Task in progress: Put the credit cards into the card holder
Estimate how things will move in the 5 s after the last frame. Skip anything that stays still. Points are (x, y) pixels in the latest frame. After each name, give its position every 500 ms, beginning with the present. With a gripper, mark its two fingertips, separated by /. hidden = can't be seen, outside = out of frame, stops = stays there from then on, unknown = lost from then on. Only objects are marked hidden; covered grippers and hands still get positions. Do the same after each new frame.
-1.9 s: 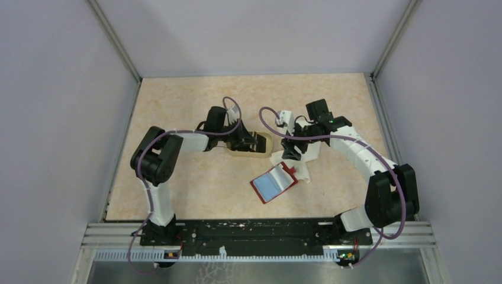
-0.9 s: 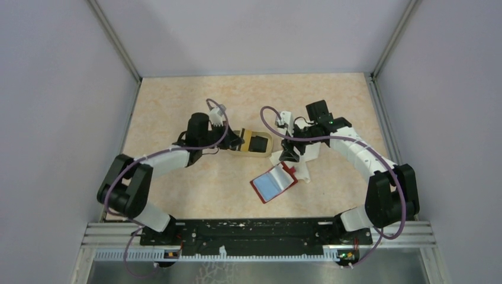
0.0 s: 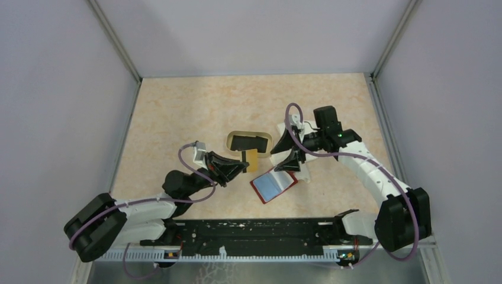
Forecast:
gold credit card with black stripe: (249, 161) (254, 163) (259, 165) (263, 167) (265, 168) (266, 169) (265, 172) (267, 168) (273, 167) (280, 171) (283, 174)
robot's left gripper: (248, 162)/(248, 162) (251, 163)/(251, 163) (258, 166)/(258, 166) (260, 165)/(263, 171) (257, 167)/(262, 179) (266, 174)/(266, 174) (264, 176)/(264, 176) (262, 171)/(265, 177) (244, 187)/(253, 190) (249, 192)/(257, 190) (257, 187)/(262, 186)
robot's right gripper: (274, 168)/(271, 153) (272, 165)/(269, 151) (265, 165)/(263, 156) (263, 164)/(263, 164) (264, 166)/(264, 166) (266, 165)/(266, 163) (267, 168)/(267, 164) (267, 166)/(267, 166) (276, 161)/(276, 161) (281, 166)/(281, 166) (282, 170)/(282, 170)

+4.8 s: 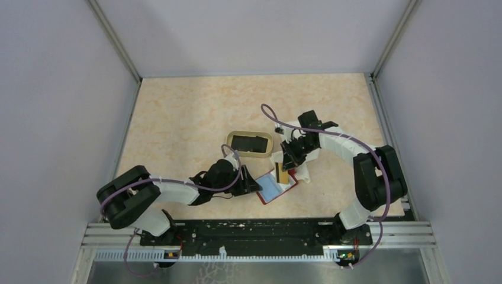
robot's left gripper: (254, 190)/(261, 188) (257, 182)/(263, 181) (247, 181)/(257, 183) (264, 169)/(269, 182) (277, 173)/(277, 173) (274, 181)/(274, 181) (274, 183)/(274, 183) (275, 181)/(275, 181) (265, 173)/(270, 181) (256, 180)/(262, 183) (252, 187)/(261, 187)

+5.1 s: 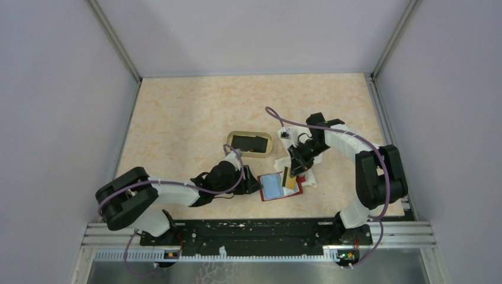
gold credit card with black stripe: (289, 178) (291, 178) (292, 172) (293, 162) (294, 162) stops
robot's left gripper: (253, 186)/(262, 186) (260, 186)/(267, 185) (263, 184)/(265, 183) (263, 170)/(268, 178) (260, 167)/(267, 188) (271, 174)/(273, 199) (276, 181)/(276, 205) (285, 183)/(284, 203) (287, 184)/(289, 200) (288, 184)/(290, 197) (281, 177)/(286, 187)
robot's right gripper: (291, 176)/(291, 176) (293, 175)/(293, 175) (293, 176)/(293, 176) (298, 160)/(298, 160) stops

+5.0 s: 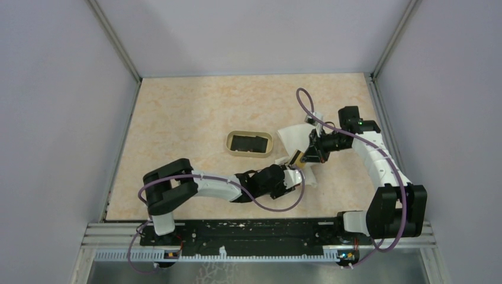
gold credit card with black stripe: (298, 162) (290, 168) (283, 175) (284, 177) (284, 174) (283, 175) (281, 173) (279, 174) stops
robot's left gripper: (281, 176)/(285, 187) (274, 171)/(282, 188) (253, 177)/(259, 181) (263, 178)/(266, 179) stops
robot's right gripper: (301, 160)/(301, 160) (300, 161)/(300, 161) (285, 173)/(285, 173) (286, 175)/(286, 175) (287, 171)/(287, 170) (286, 173)/(286, 173) (283, 171)/(283, 171) (281, 173)/(281, 173) (280, 173)/(280, 173) stops

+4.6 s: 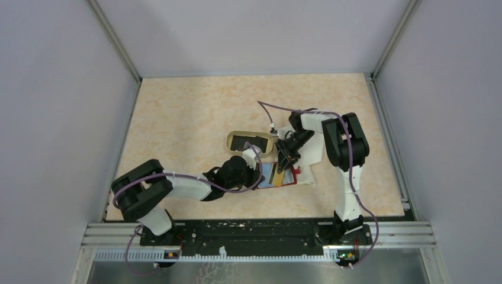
robot's left gripper: (264, 177)/(264, 177) (264, 177)/(265, 177) (270, 179)/(271, 180) (292, 180)/(293, 181) (284, 175)/(286, 176) (285, 177)/(288, 178) (262, 176)/(264, 176) stops

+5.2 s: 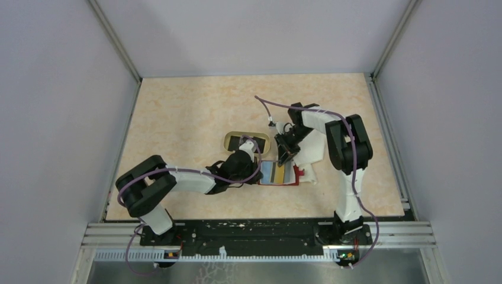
robot's left gripper: (262, 175)/(262, 175) (260, 176)/(263, 177) (255, 178)/(259, 180) (243, 173)/(254, 179) (252, 177)/(255, 178) (257, 177)/(259, 178) (254, 178)/(257, 179) (247, 176)/(257, 180) (254, 179)/(259, 181) (259, 177)/(263, 178) (260, 176)/(265, 177)
robot's right gripper: (279, 166)/(279, 166) (276, 166)/(279, 165) (280, 155)/(282, 152) (279, 173)/(279, 173) (284, 171)/(284, 171) (278, 170)/(278, 170) (275, 171)/(275, 171) stops

